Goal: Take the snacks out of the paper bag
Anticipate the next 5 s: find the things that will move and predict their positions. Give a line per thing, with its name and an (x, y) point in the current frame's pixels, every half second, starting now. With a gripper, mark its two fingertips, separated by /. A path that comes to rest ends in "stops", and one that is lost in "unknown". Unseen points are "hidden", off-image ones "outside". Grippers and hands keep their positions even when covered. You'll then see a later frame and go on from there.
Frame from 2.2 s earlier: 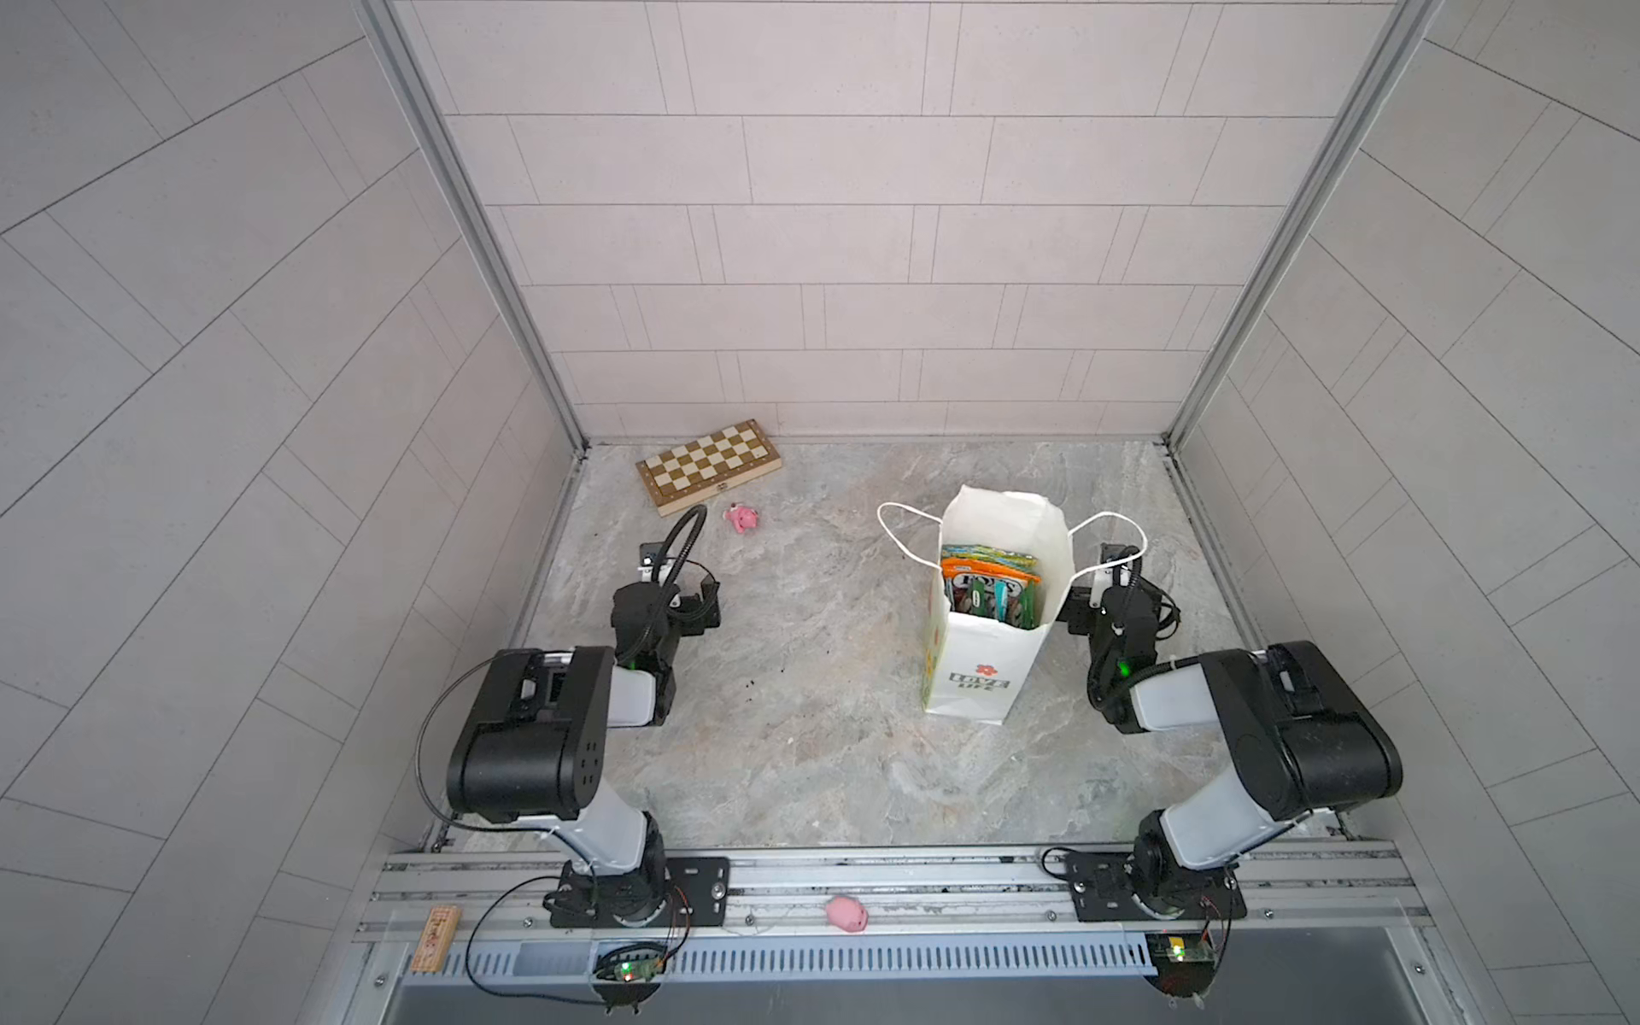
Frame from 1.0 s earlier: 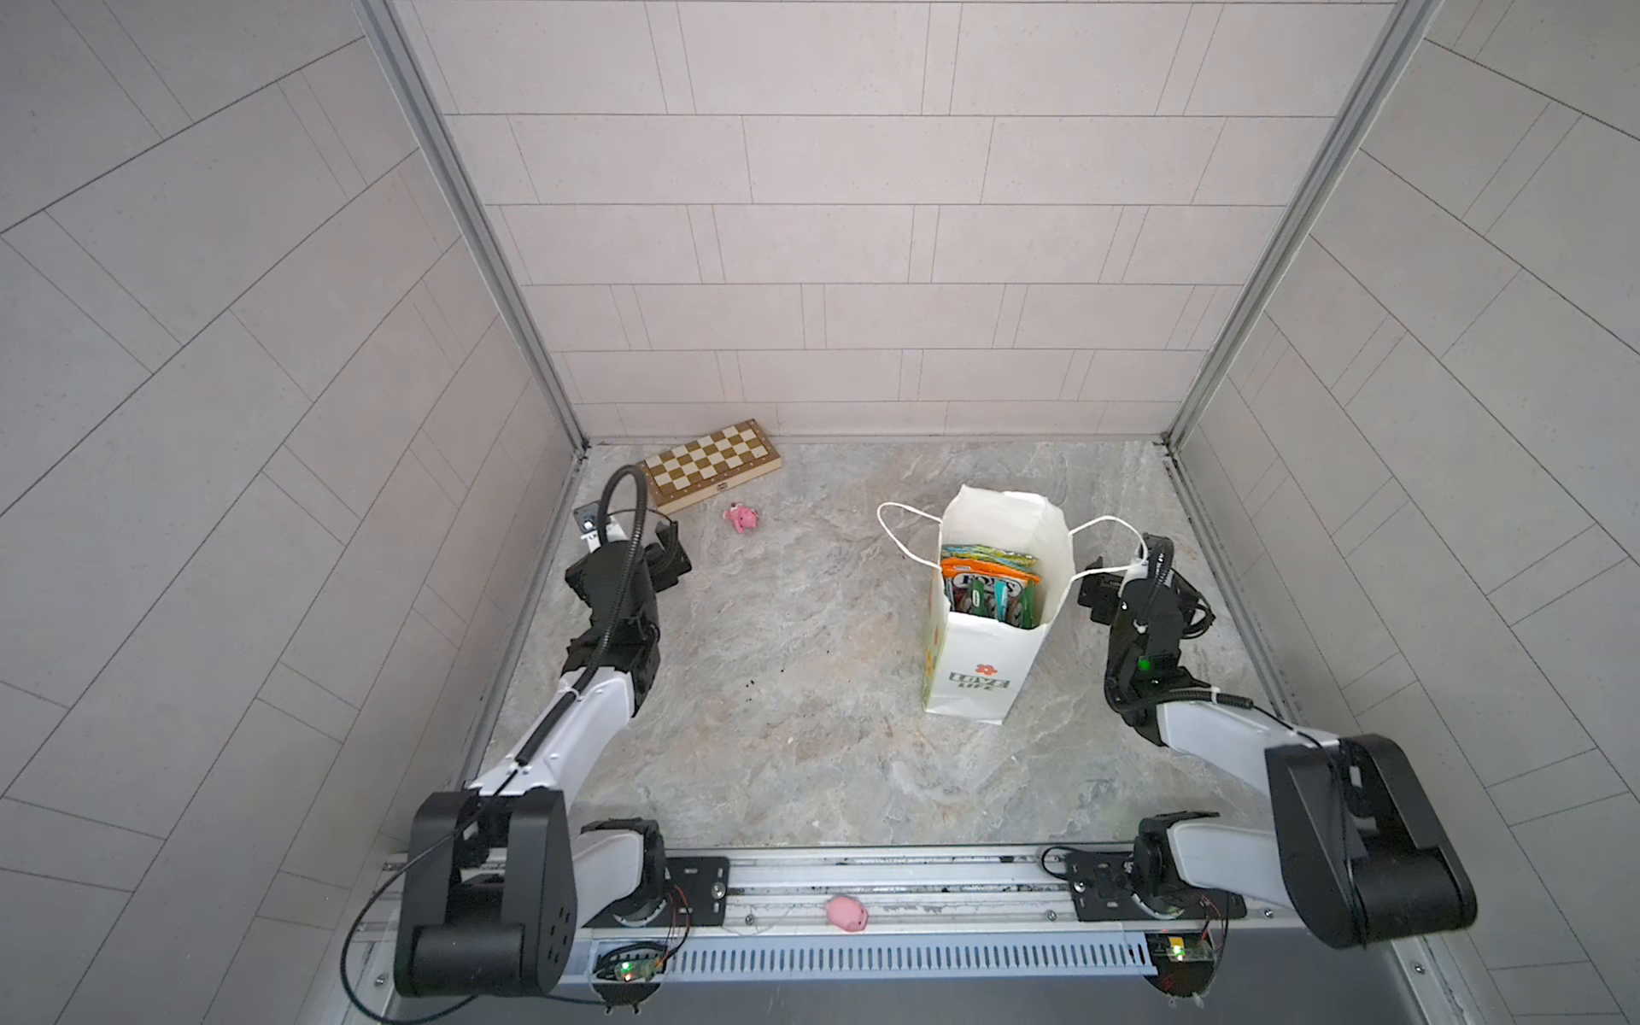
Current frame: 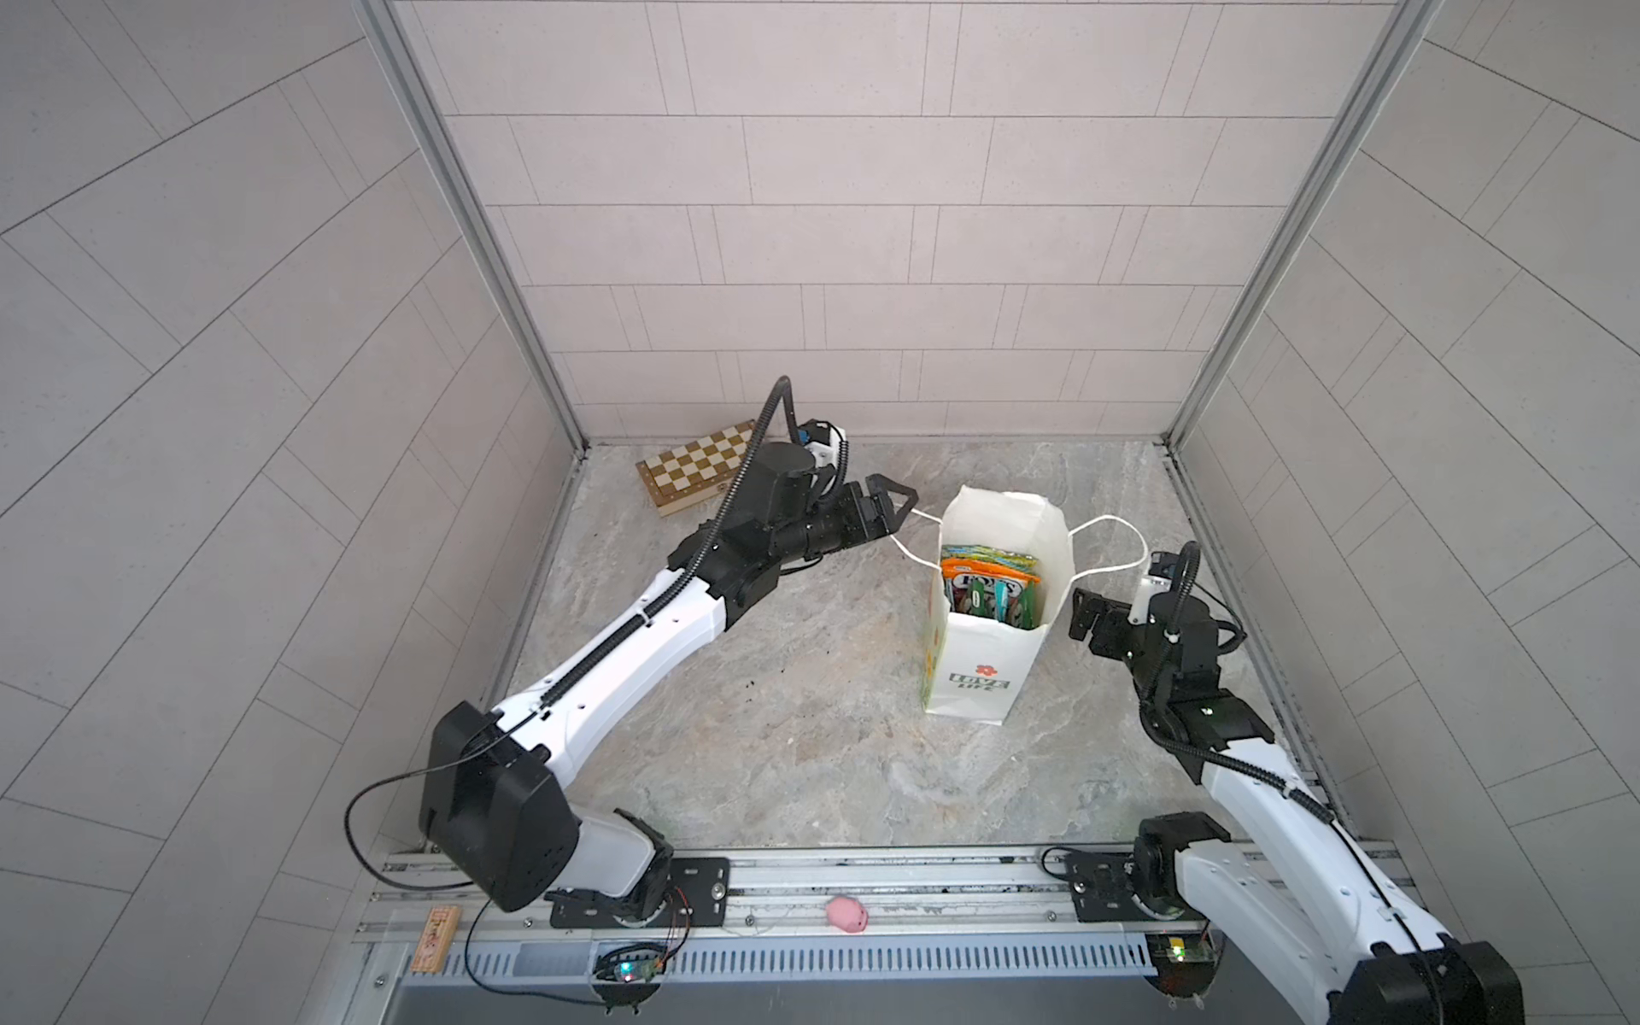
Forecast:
white paper bag: (994, 605) (994, 605) (992, 605) (932, 595) (873, 586) (810, 576) (783, 565) (787, 574) (812, 597) (817, 608) (814, 617)
orange snack packet: (987, 579) (987, 579) (987, 579) (931, 571) (875, 563) (818, 554) (791, 548) (795, 555) (820, 574) (829, 584) (829, 588)
yellow-green snack packet: (992, 564) (992, 564) (992, 564) (938, 556) (885, 547) (831, 542) (803, 535) (807, 542) (831, 562) (842, 573) hidden
dark green snack packet: (1007, 602) (1007, 602) (1007, 602) (945, 595) (884, 588) (817, 578) (787, 573) (789, 583) (813, 604) (824, 616) (824, 625)
left gripper: (915, 489)/(899, 520) (933, 499)/(919, 523) (935, 497)/(928, 510) (882, 485)/(876, 497) (828, 474)/(825, 484) (790, 469)/(785, 479) (782, 469)/(777, 479) (798, 484)/(793, 494) (842, 511)/(836, 521) (857, 530)/(852, 540) (856, 533)/(851, 543)
right gripper: (1069, 633)/(1076, 592) (1059, 642)/(1065, 601) (1043, 648)/(1056, 610) (979, 661)/(981, 622) (915, 674)/(907, 633) (857, 674)/(843, 630) (850, 684)/(835, 638) (908, 679)/(900, 631) (975, 637)/(975, 589) (953, 650)/(931, 598) (876, 693)/(849, 653)

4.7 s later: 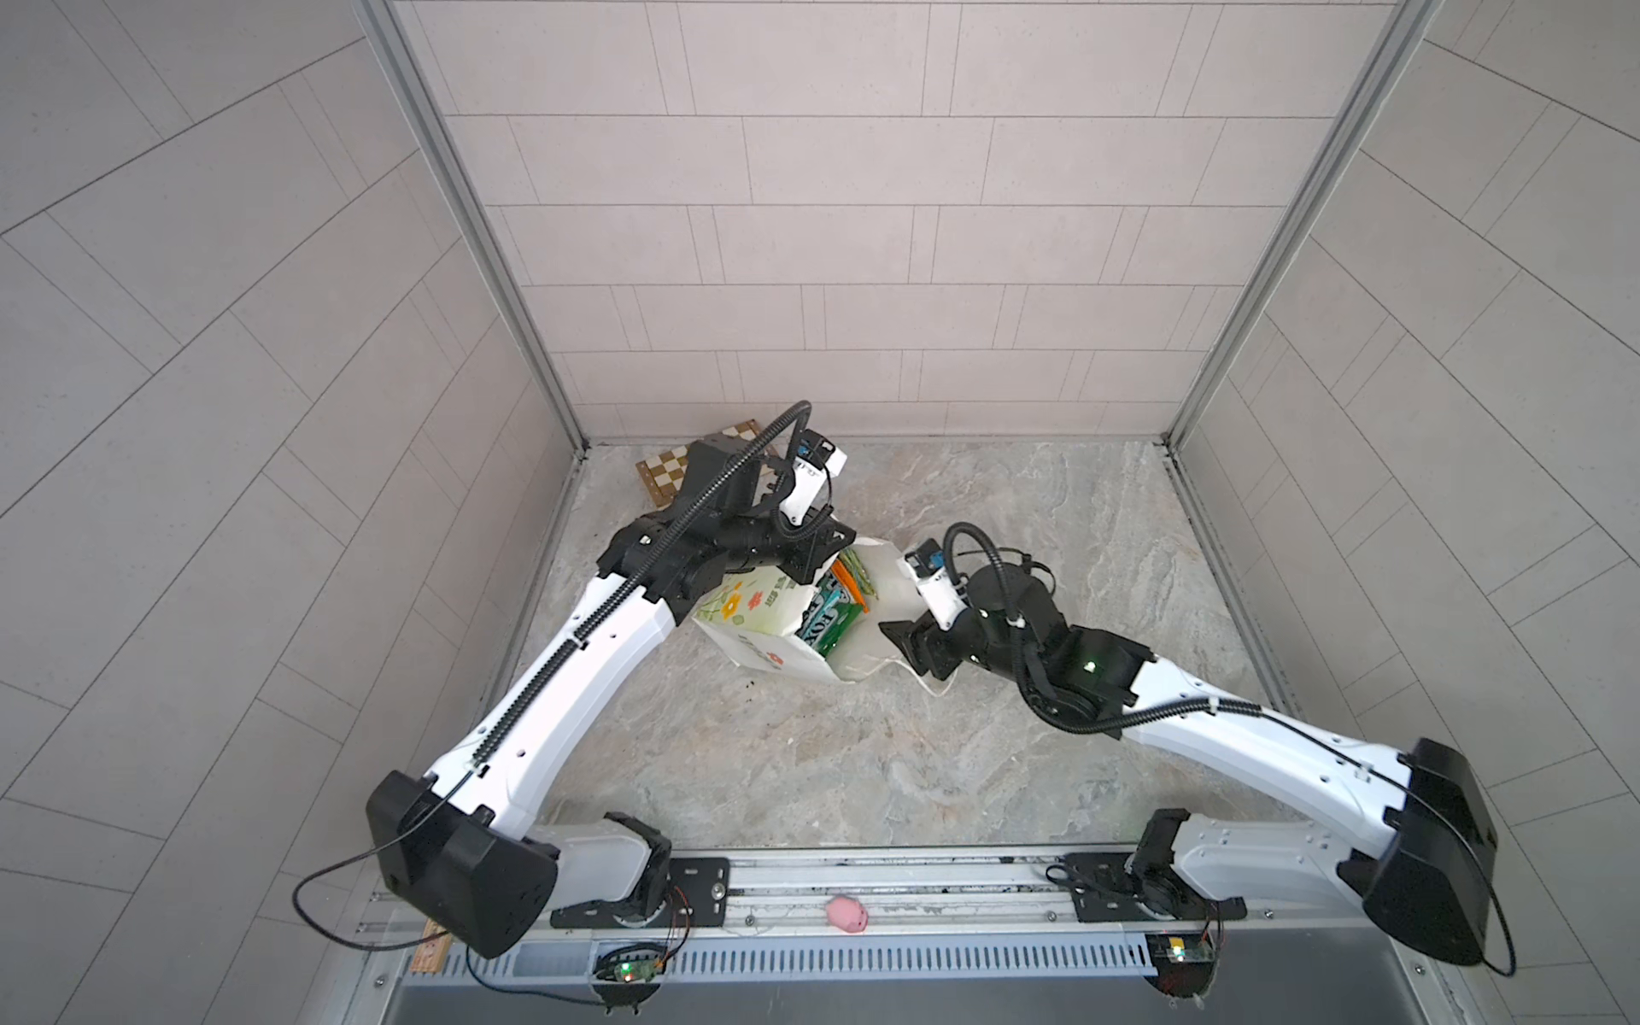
right gripper: (915, 671)/(881, 625) (851, 707)/(828, 671) (853, 692)/(830, 659) (852, 659)/(830, 616) (847, 636)/(830, 591) (843, 628)/(827, 585) (841, 621)/(826, 583) (842, 612)/(832, 587) (844, 608)/(836, 590) (854, 610)/(846, 592) (863, 598)/(855, 584)

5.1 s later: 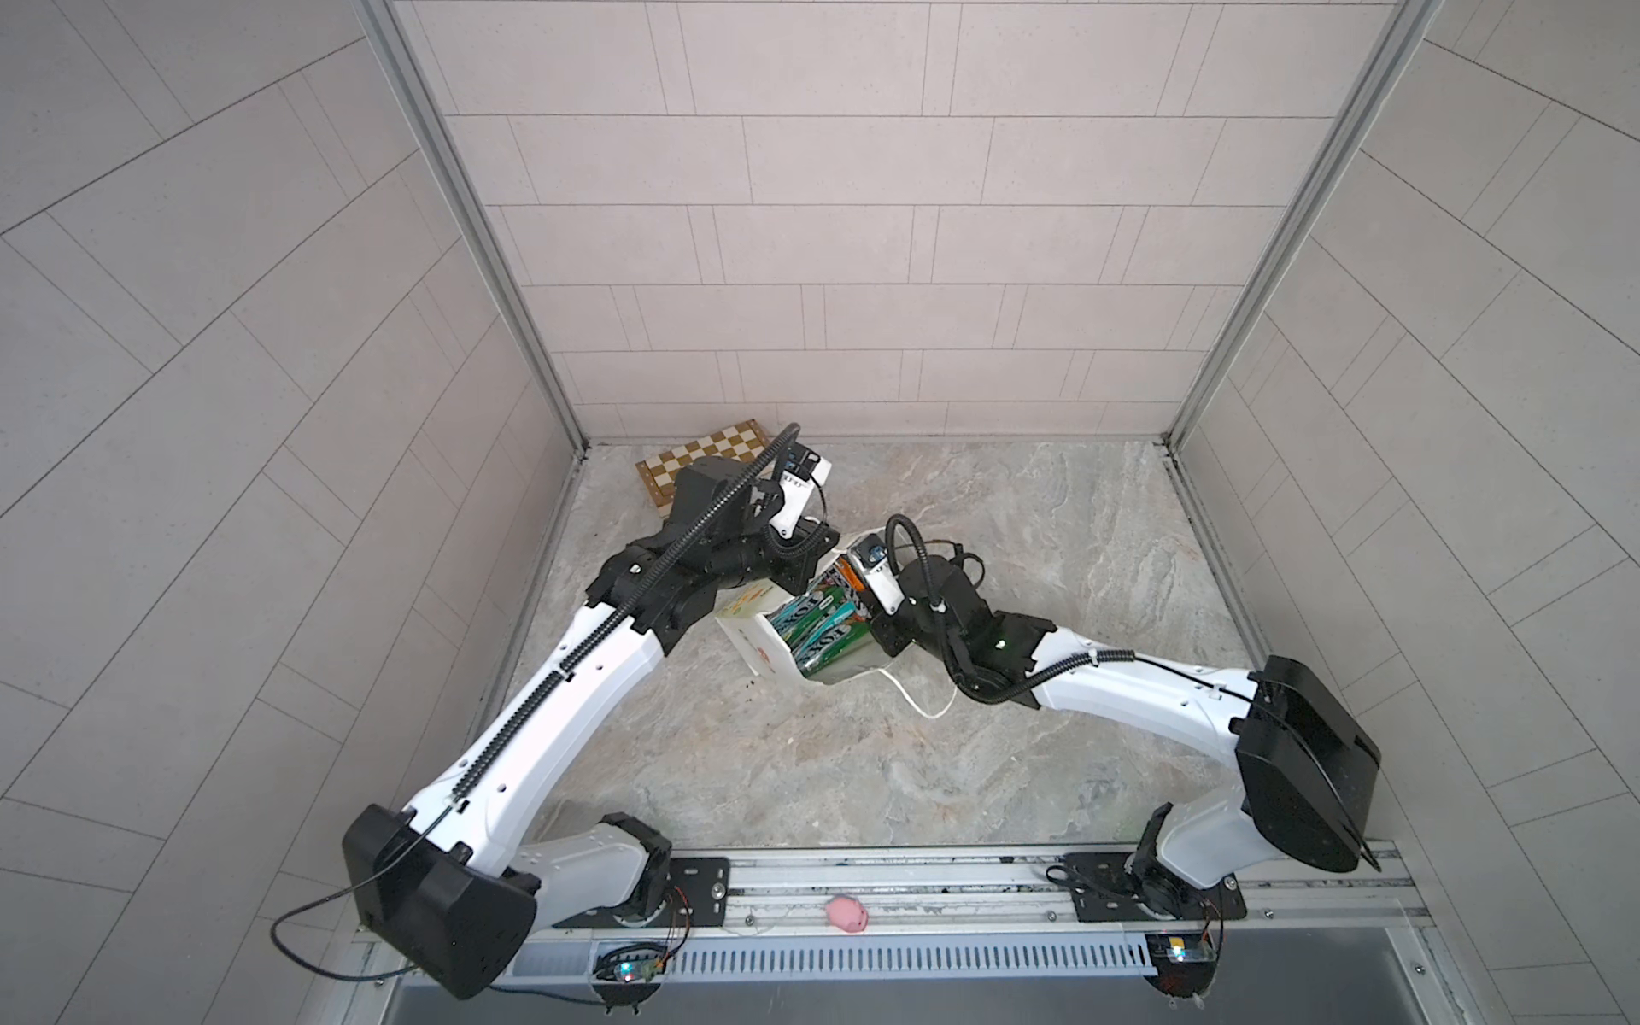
orange snack packet: (835, 579) (844, 590) (854, 599) (847, 594) (856, 590) (884, 579) (942, 566) (1025, 527) (1043, 532) (1071, 524) (1088, 523)
left gripper: (840, 533)/(835, 543) (851, 537)/(846, 548) (864, 546)/(858, 556) (862, 545)/(857, 555) (856, 541)/(851, 552) (858, 545)/(853, 555) (863, 550)/(857, 560) (868, 555)/(863, 565) stops
right gripper: (864, 594)/(856, 582) (870, 605)/(862, 592) (882, 616)/(874, 603) (872, 609)/(865, 597) (885, 604)/(878, 592) (931, 590)/(926, 579) (989, 550)/(984, 540) (1069, 520)/(1068, 508) (1078, 531)/(1082, 519) (1105, 524)/(1110, 513) (1123, 523)/(1128, 511)

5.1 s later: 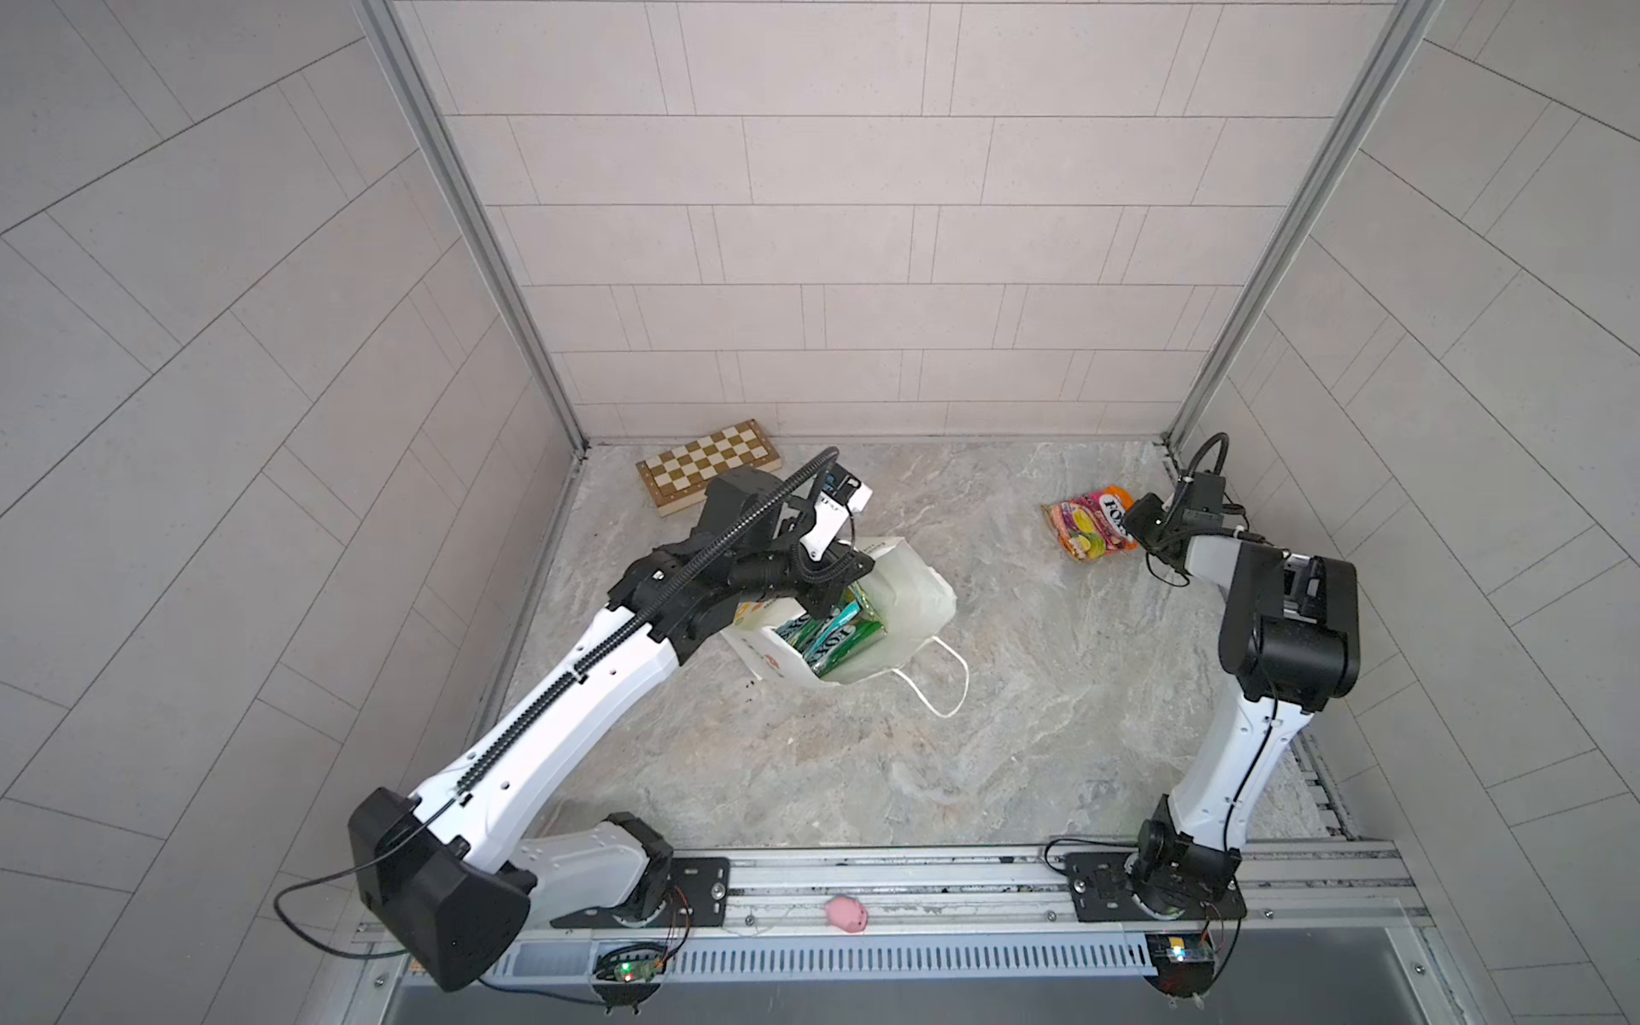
white paper bag: (846, 612) (851, 620) (869, 638) (866, 636) (861, 641) (855, 649) stops
dark green snack packet: (835, 635) (835, 641) (846, 656) stops
left gripper: (874, 559)/(869, 569) (881, 566)/(876, 577) (899, 589)/(894, 600) (899, 585)/(894, 595) (894, 575)/(889, 585) stops
right gripper: (1127, 523)/(1133, 510) (1120, 533)/(1127, 507) (1061, 587)/(1043, 538) (948, 637)/(966, 604) (907, 675)/(928, 642) (887, 692)/(905, 658) (880, 693)/(888, 656) (885, 680)/(876, 635) (870, 676)/(867, 635) stops

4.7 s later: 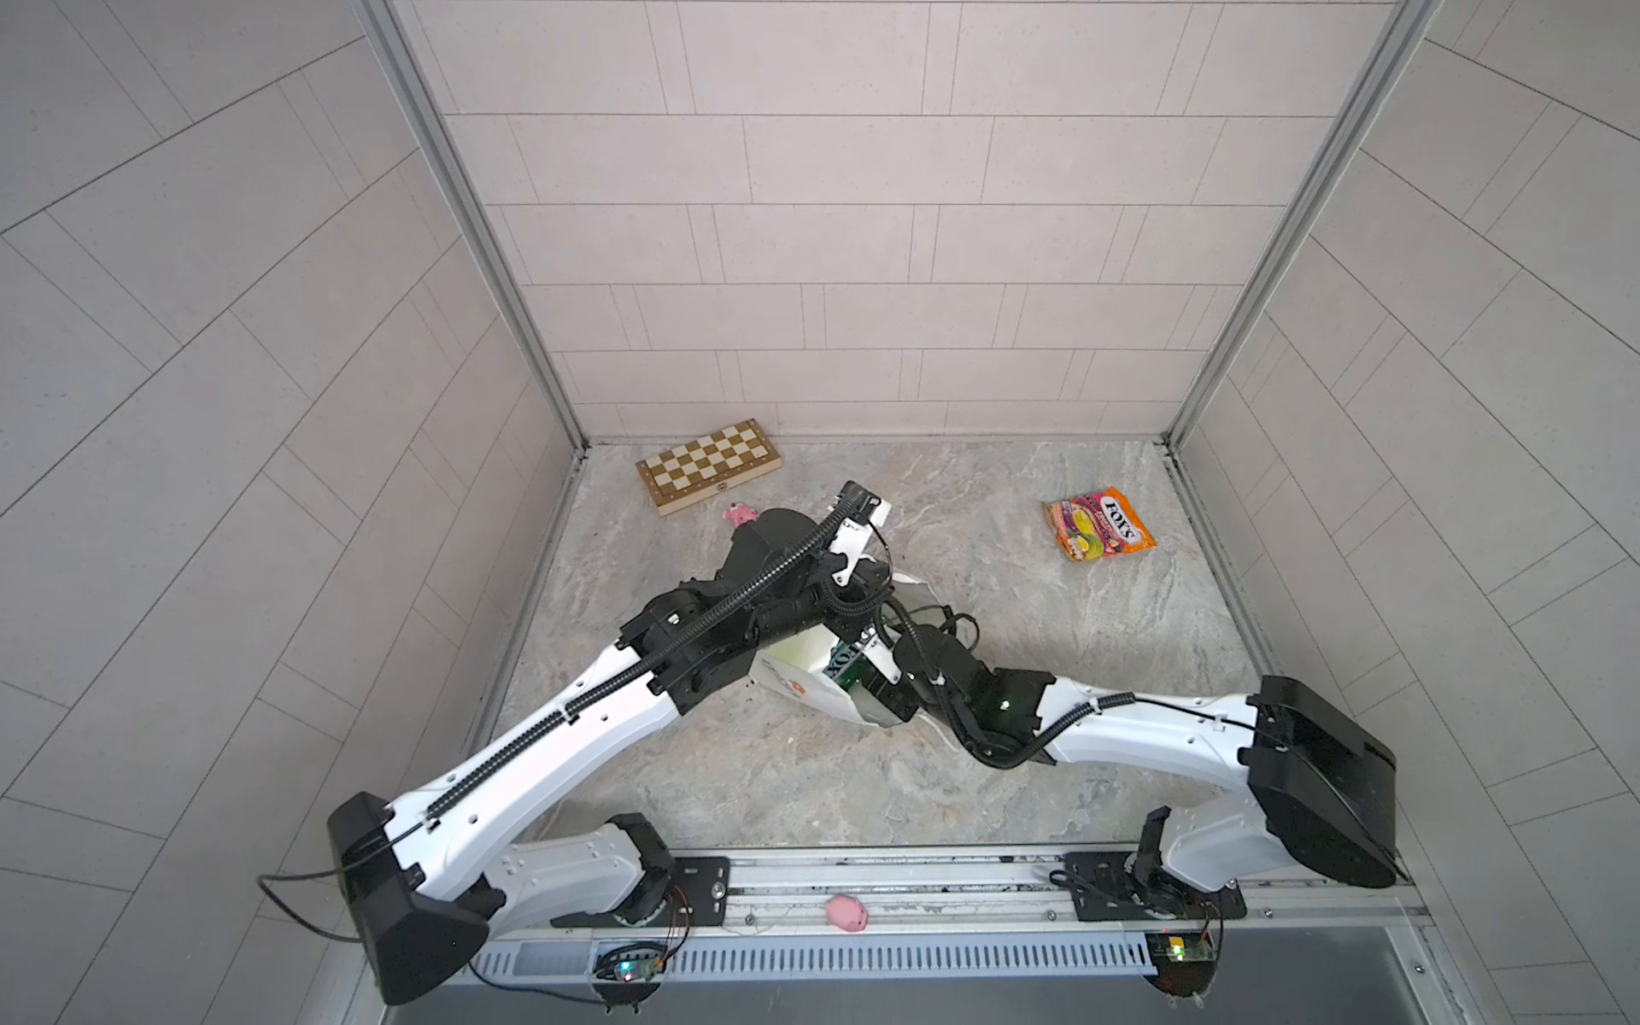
yellow-green snack packet: hidden hidden hidden hidden (893, 613) (928, 607) (991, 581) (1049, 580) (1089, 587) (1106, 600) (1113, 613)
right gripper: (856, 674)/(864, 638) (871, 674)/(869, 638) (870, 656)/(869, 633) (888, 641)/(888, 627) (930, 631)/(929, 618) (981, 610)/(978, 598) (1042, 580)/(1040, 567) (1088, 582)/(1089, 569) (1120, 592)/(1122, 579) (1131, 605)/(1135, 592) (1136, 615)/(1141, 602)

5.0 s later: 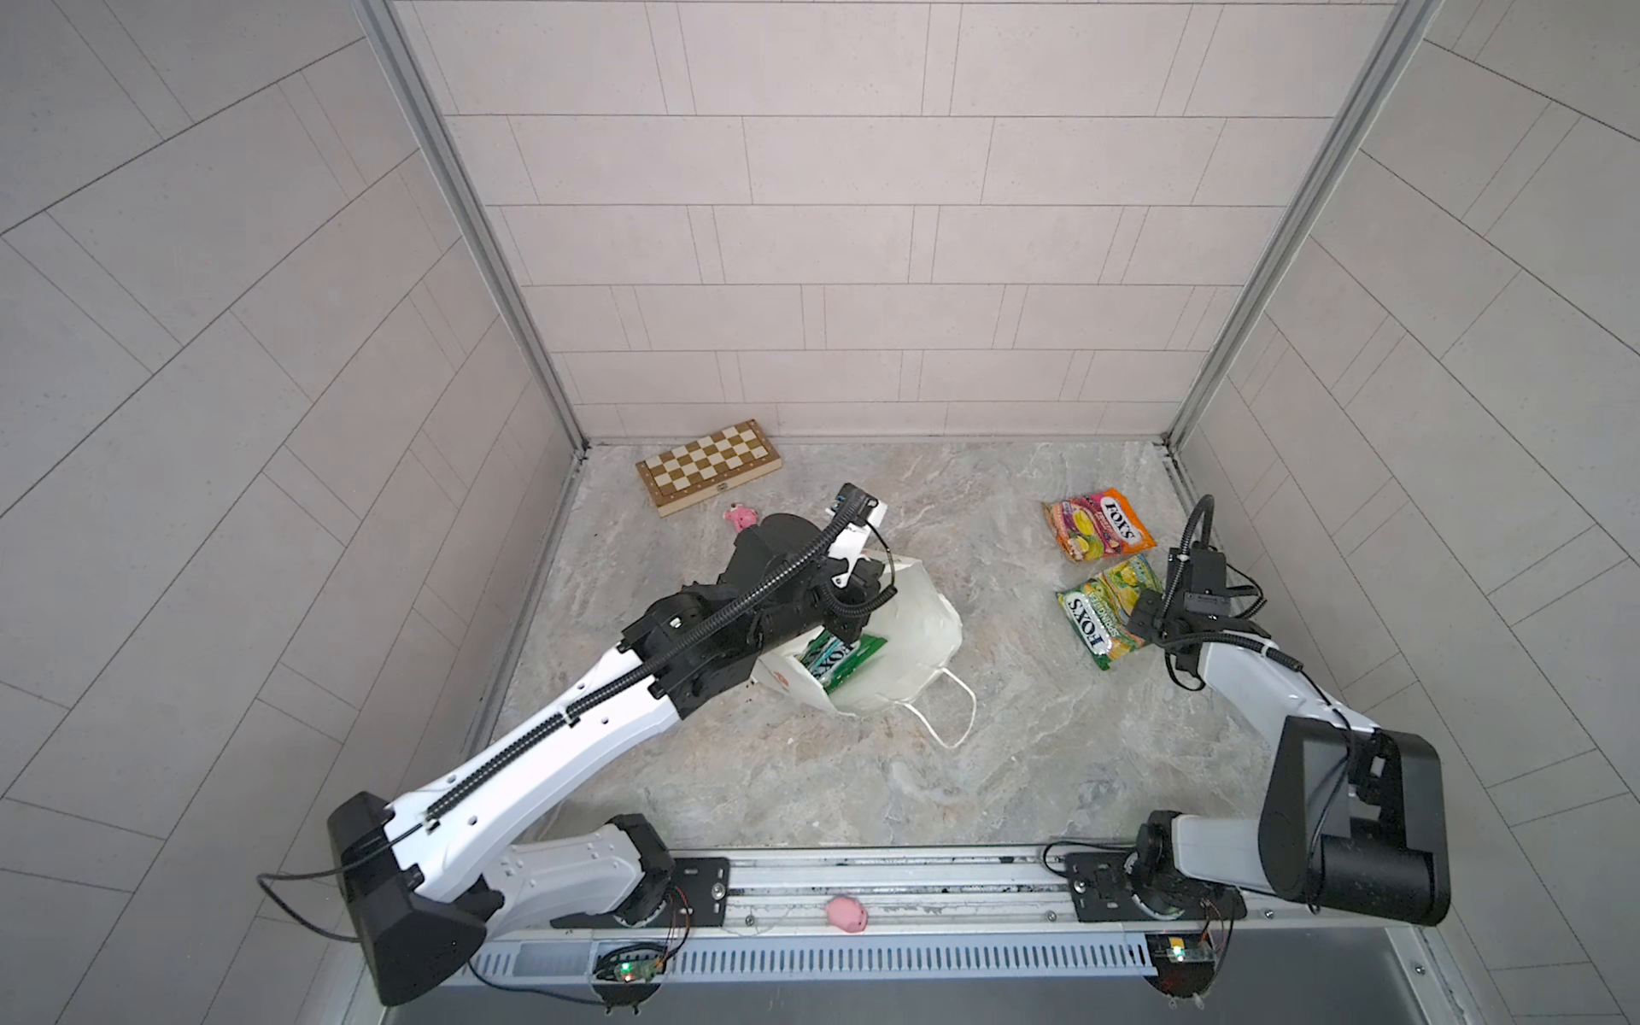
yellow-green snack packet: (1112, 612) (1125, 615) (1130, 613) (1138, 612) stops
right gripper: (1135, 615)/(1140, 602) (1148, 615)/(1153, 602) (1150, 613)/(1156, 600) (1152, 605)/(1171, 579) (1109, 598)/(1102, 555) (978, 607)/(1006, 582) (910, 659)/(938, 629) (875, 691)/(898, 658) (863, 685)/(882, 653) (852, 665)/(864, 635) (839, 647)/(840, 621)

